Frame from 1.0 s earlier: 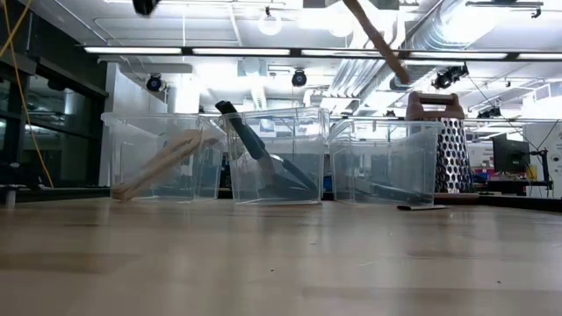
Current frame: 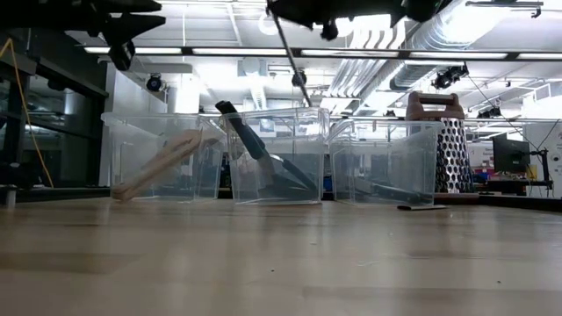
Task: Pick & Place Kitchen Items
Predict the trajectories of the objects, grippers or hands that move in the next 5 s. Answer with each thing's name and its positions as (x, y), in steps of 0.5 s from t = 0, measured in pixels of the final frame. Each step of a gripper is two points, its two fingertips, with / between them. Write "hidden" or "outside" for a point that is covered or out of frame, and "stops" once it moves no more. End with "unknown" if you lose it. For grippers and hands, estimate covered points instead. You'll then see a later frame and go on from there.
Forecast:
thin wooden spatula: (286, 47) (285, 89) (284, 131) (284, 152) (284, 164) stops
robot's left gripper: (168, 18)/(164, 7) (160, 30)/(157, 19) (160, 30)/(157, 19) (161, 31)/(158, 20) (162, 33)/(159, 22) (161, 31)/(158, 20) (154, 28)/(149, 17) (136, 34)/(130, 23) (137, 57)/(131, 47) (141, 75)/(135, 66) (142, 82)/(137, 71)
robot's right gripper: (273, 3)/(275, 6) (269, 76)/(273, 79) (274, 106)/(278, 109) (274, 109)/(282, 114) (275, 90)/(282, 95) (324, 54)/(328, 62) (378, 42)/(378, 56) (411, 38)/(407, 53) (423, 52)/(419, 67) (434, 80)/(430, 94) (449, 76)/(441, 91)

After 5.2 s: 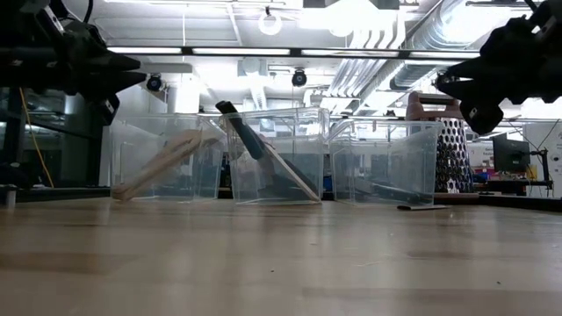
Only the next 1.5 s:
robot's left gripper: (143, 82)/(139, 72) (145, 80)/(140, 72) (126, 64)/(116, 55) (127, 64)/(116, 56)

